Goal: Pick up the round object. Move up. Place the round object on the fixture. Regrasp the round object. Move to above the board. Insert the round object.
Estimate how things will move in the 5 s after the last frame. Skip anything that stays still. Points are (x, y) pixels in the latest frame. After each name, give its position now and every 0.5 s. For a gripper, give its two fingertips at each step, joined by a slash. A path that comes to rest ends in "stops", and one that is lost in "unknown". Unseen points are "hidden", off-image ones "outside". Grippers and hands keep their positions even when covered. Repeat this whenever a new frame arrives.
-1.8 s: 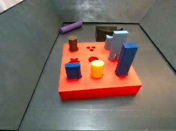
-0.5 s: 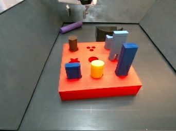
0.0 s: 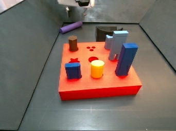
purple cylinder: (71, 27) (71, 27) (71, 27) (72, 28) (74, 28) (75, 27) (75, 26) (74, 21) (74, 15) (73, 7) (72, 1)
gripper: (83, 20)/(70, 18) (86, 23)/(74, 21) (86, 26)/(74, 24) (85, 29)/(74, 26) (82, 28)/(77, 26) (82, 27)/(77, 26) (82, 27)/(77, 26) (83, 20)/(77, 19) (83, 15)/(78, 14) (83, 8)/(77, 7) outside

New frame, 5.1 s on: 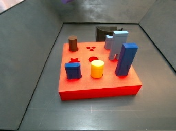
purple cylinder: (72, 0) (84, 0) (95, 1) (105, 1) (109, 0) (113, 0) (111, 8) (110, 18) (109, 23) (109, 27) (109, 27)
gripper: outside outside outside/(93, 0) (109, 0)/(100, 1) (110, 1)/(102, 2) (114, 2)/(106, 2) (112, 17)/(105, 16) (111, 29)/(104, 28) (115, 34)/(102, 33) (118, 26)/(102, 26) (120, 14)/(103, 13)

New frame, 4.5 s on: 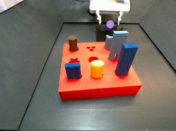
gripper: (118, 26)/(102, 26) (120, 14)/(103, 13) (126, 3)/(107, 1) outside outside outside outside outside outside (123, 10)/(104, 9) (120, 23)/(103, 23)

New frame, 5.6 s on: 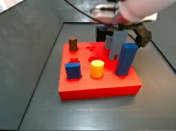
purple cylinder: (110, 24) (111, 11) (113, 0) hidden (92, 0) (88, 0) (83, 0) (86, 3) (99, 19) (96, 37) (95, 38)
gripper: (115, 25)/(107, 24) (117, 11)/(109, 10) outside outside outside outside outside outside (110, 10)/(95, 9) (103, 31)/(90, 30) (101, 31)/(88, 30)

